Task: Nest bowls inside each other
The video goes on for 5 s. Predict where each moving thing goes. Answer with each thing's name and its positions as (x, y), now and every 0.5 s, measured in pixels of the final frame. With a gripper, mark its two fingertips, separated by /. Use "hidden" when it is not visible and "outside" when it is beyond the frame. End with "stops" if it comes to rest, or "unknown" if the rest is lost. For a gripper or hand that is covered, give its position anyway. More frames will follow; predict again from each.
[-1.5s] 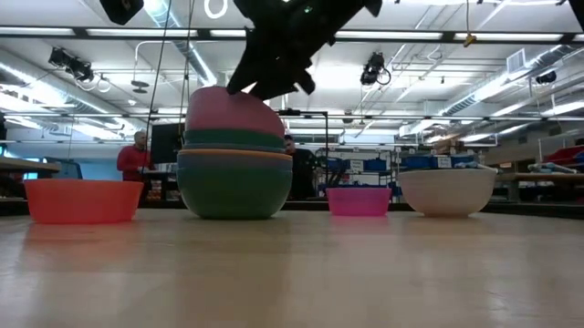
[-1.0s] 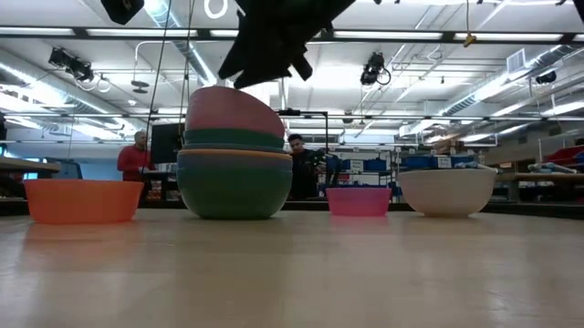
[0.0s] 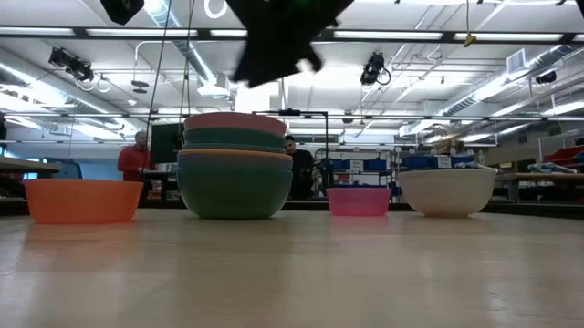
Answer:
beige bowl: (447, 192) (447, 192) (447, 192) (449, 192) (440, 170) (343, 88) (259, 73) (252, 86) (246, 95) (241, 104) (237, 121)
left gripper: outside outside (151, 5)/(146, 2) (152, 5)/(146, 2) (154, 6)/(148, 3) (155, 8)/(149, 5) (155, 8)/(149, 5) (155, 8)/(149, 5) (155, 8)/(149, 5) (155, 8)/(149, 5) (143, 21)/(136, 17)
right gripper: (233, 81)/(249, 87) (313, 120)/(325, 124) (393, 159)/(401, 161) (425, 187)/(433, 187) (411, 172)/(415, 169) (316, 82)/(321, 79) (231, 65)/(237, 63) (225, 77)/(231, 76) (226, 77)/(236, 77) (226, 75)/(242, 80) (243, 63)/(256, 68)

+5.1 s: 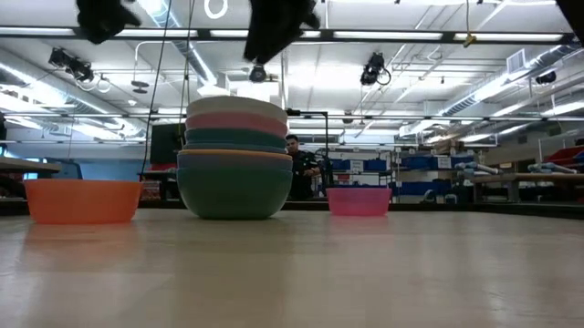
translucent orange bowl: (83, 201) (83, 201) (83, 201) (83, 201) (83, 201) (83, 201) (93, 185) (138, 71) (202, 68) hidden hidden
left gripper: (140, 24)/(133, 20) (117, 73)/(116, 73) (95, 122)/(99, 125) (73, 171)/(81, 178) (73, 189)/(82, 190) (72, 199)/(78, 199) (90, 175)/(95, 176) (127, 59)/(132, 62) (191, 66)/(194, 68) (214, 110)/(218, 111) (214, 124)/(224, 125)

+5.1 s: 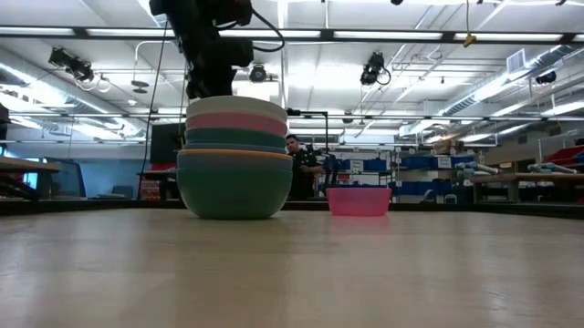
small hot pink bowl: (359, 201) (359, 201) (359, 201) (359, 201) (359, 201) (359, 201) (362, 200) (348, 176) (302, 119) (255, 63) hidden
right gripper: outside outside outside (344, 153)/(355, 156) (342, 171)/(355, 175) (338, 189)/(352, 192) (345, 199)/(354, 199) (329, 173)/(334, 171) (282, 109)/(287, 108) (235, 46)/(240, 45) (226, 85)/(235, 86)

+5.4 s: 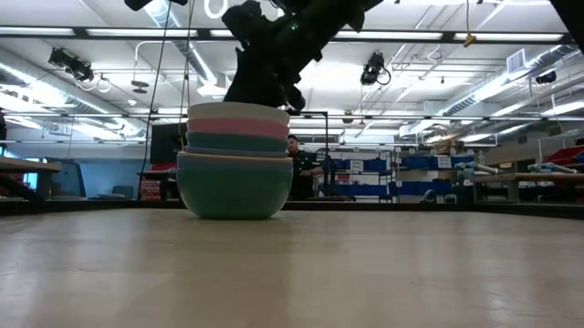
left gripper: outside outside outside outside outside outside outside outside outside (129, 17)/(125, 16) (147, 55)/(145, 57)
right gripper: (219, 116)/(232, 119) (225, 57)/(238, 73) outside outside outside outside outside outside outside outside (453, 37)/(467, 15)

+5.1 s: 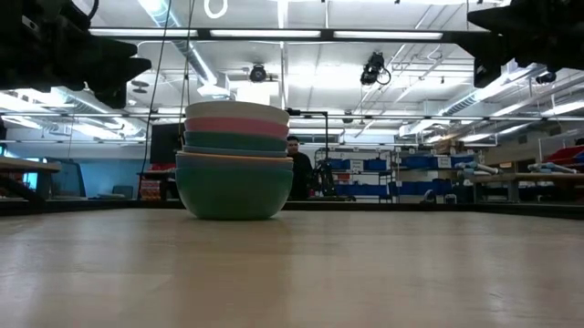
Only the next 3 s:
right gripper: (453, 37)/(467, 15) (449, 67)/(464, 47) (444, 94)/(457, 80) (444, 97)/(457, 85) stops

